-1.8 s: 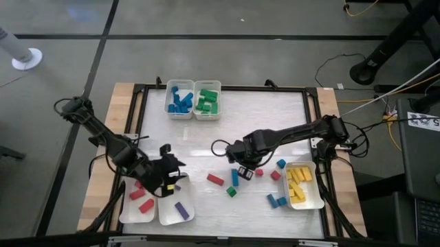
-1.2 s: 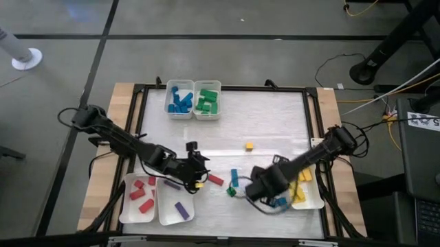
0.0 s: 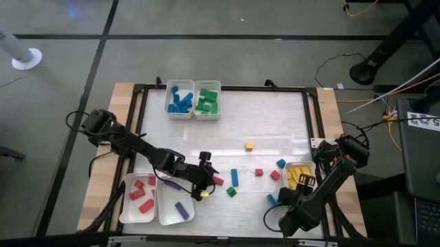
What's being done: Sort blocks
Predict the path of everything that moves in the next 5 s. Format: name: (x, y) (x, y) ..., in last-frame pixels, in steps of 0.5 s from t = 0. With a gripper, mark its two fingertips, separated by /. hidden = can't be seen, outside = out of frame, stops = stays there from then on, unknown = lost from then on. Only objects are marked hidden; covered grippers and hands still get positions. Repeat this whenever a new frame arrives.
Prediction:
robot's left gripper: (219, 173)/(217, 182) (219, 176)/(217, 183) (218, 175)/(215, 183) (216, 177)/(214, 181) (217, 176)/(215, 180) (173, 189)/(172, 193) (134, 199)/(136, 203) (132, 192)/(134, 197) (133, 190)/(135, 195) (133, 189)/(136, 197) (135, 192)/(138, 200)
robot's right gripper: (301, 196)/(302, 190) (301, 199)/(304, 187) (301, 199)/(304, 188) (305, 202)/(308, 191) (294, 205)/(297, 193) (260, 184)/(265, 173) (236, 175)/(243, 165) (230, 171)/(237, 162) (231, 174)/(237, 166) (232, 176)/(239, 169) (232, 177)/(238, 171)

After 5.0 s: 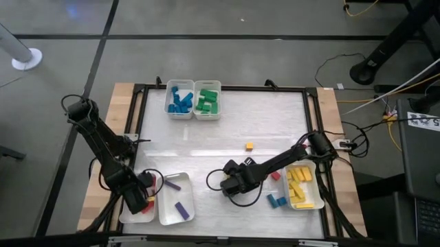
long blue block: hidden hidden (192, 132) (191, 95) (183, 101) (177, 106) (181, 110) stops
robot's left gripper: (135, 192)/(138, 200) (141, 194)/(144, 202) (145, 192)/(148, 200) (150, 188)/(152, 197) (156, 183)/(158, 191) (153, 186)/(155, 194) (150, 194)/(152, 202) (166, 197)/(165, 205) (210, 178)/(208, 188) (232, 186)/(228, 195) (240, 189)/(234, 196)
robot's right gripper: (232, 177)/(238, 171) (221, 170)/(223, 166) (190, 133)/(193, 130) (191, 95)/(194, 93) (176, 91)/(179, 89) (175, 93)/(180, 90) (186, 90)/(191, 85) (230, 104)/(233, 97) (252, 116)/(255, 107) (258, 126)/(260, 118) (268, 133)/(271, 124)

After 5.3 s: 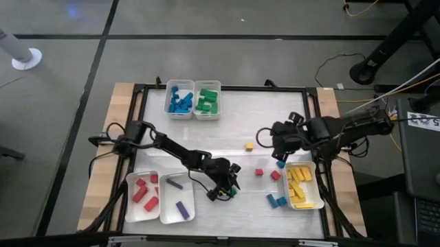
green cube: (231, 191) (231, 191) (232, 188) hidden hidden hidden hidden hidden (205, 104) stops
robot's left gripper: (239, 190)/(234, 196) (236, 190)/(230, 196) (235, 190)/(232, 194) (230, 162)/(228, 166) (213, 100)/(215, 105) (206, 92)/(209, 98) (208, 96)/(212, 104) (216, 122)/(218, 132) (217, 149)/(216, 159) (216, 155)/(215, 165) (216, 155)/(215, 165)
robot's right gripper: (274, 138)/(278, 130) (269, 154)/(272, 147) (262, 169)/(264, 162) (260, 181)/(261, 173) (258, 181)/(259, 173) (258, 179)/(259, 171) (259, 179)/(260, 171) (258, 176)/(258, 174) (248, 177)/(248, 176) (247, 178)/(247, 178) (250, 184)/(250, 180)

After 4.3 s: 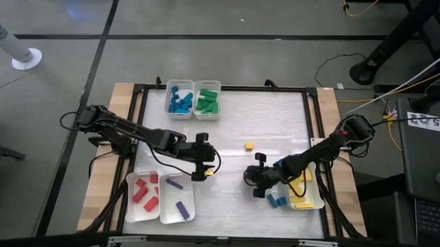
red cube: hidden hidden hidden (245, 178) (235, 174) (225, 170) (216, 167) (213, 164) stops
robot's left gripper: (216, 155)/(215, 165) (216, 155)/(215, 165) (216, 155)/(215, 165) (216, 155)/(215, 165) (218, 158)/(217, 168) (210, 164)/(208, 174) (211, 157)/(210, 167) (213, 156)/(211, 166) (215, 156)/(214, 166) stops
robot's right gripper: (246, 176)/(246, 176) (248, 182)/(248, 181) (251, 184)/(251, 177) (246, 181)/(247, 177) (235, 177)/(236, 173) (224, 171)/(224, 167) (217, 169)/(217, 166) (214, 165)/(214, 161) stops

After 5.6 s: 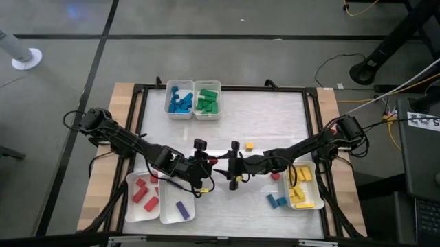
red cube: (213, 161) (216, 160) (216, 162) (216, 164) (216, 165) (216, 166) (216, 166) (216, 165) (215, 164) (206, 169) (190, 179)
robot's left gripper: (215, 159)/(215, 163) (216, 159)/(216, 163) (218, 161)/(217, 165) (217, 163)/(217, 167) (217, 163)/(217, 167) (217, 160)/(218, 168) (217, 162)/(218, 166) (217, 162)/(218, 165) (216, 161)/(217, 165) (214, 161)/(214, 165) (169, 186)/(169, 190)
robot's right gripper: (213, 167)/(214, 157) (216, 165)/(217, 154) (217, 169)/(217, 160) (217, 164)/(217, 161) (217, 166)/(217, 162) (217, 167)/(217, 163) (217, 167)/(217, 163) (216, 167)/(216, 162) (216, 168)/(217, 158) (219, 167)/(219, 158) (222, 161)/(223, 153)

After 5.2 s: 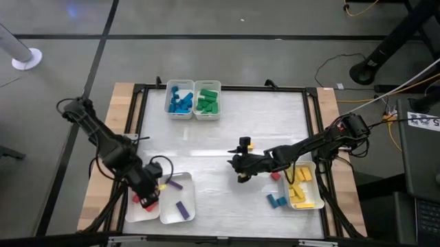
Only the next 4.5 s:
robot's left gripper: (150, 193)/(152, 196) (143, 193)/(147, 198) (144, 191)/(149, 198) (145, 191)/(149, 198) (146, 190)/(150, 197) (146, 190)/(150, 197) (146, 190)/(150, 197) (146, 190)/(150, 197) (147, 190)/(150, 197) (176, 178)/(177, 186)
robot's right gripper: (227, 160)/(228, 151) (236, 146)/(238, 139) (245, 140)/(250, 135) (246, 143)/(252, 139) (247, 146)/(252, 141) (252, 146)/(254, 139) (256, 151)/(257, 144) (254, 152)/(255, 145) (253, 154)/(253, 148) (261, 157)/(261, 151)

